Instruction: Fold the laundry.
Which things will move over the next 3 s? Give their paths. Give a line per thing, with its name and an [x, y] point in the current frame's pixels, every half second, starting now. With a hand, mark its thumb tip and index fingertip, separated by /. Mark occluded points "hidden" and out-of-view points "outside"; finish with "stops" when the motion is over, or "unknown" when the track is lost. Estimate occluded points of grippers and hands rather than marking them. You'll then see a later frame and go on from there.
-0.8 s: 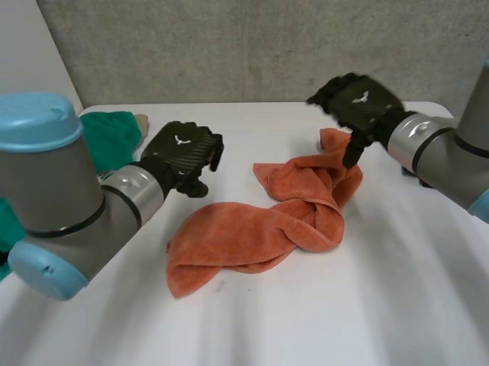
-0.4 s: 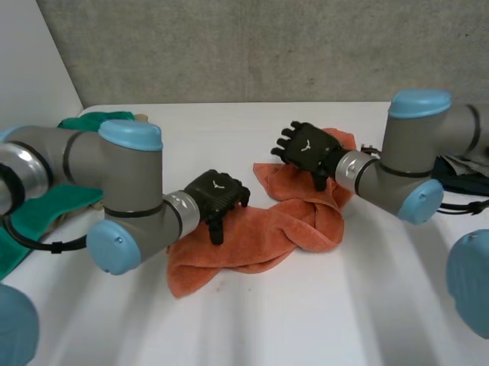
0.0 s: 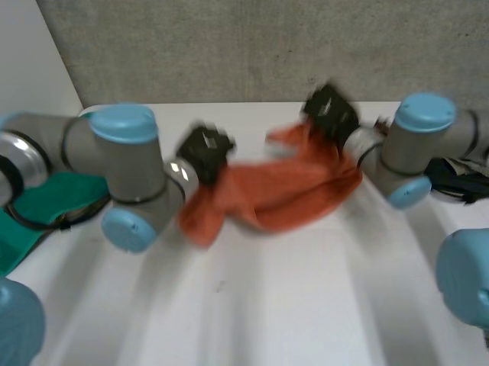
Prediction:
orange towel: [274, 188] [256, 165] [258, 211] [253, 205] [250, 182] [253, 96] [256, 27]
left black robot hand: [213, 184]/[228, 163] [177, 187]/[189, 160] [149, 233]/[172, 176] [131, 207]/[148, 171] [116, 187]/[128, 166] outside outside
right black robot hand: [333, 150]/[307, 127] [368, 162]/[356, 137] [391, 197]/[360, 146] [379, 179]/[354, 149] [370, 165]/[349, 150] outside outside

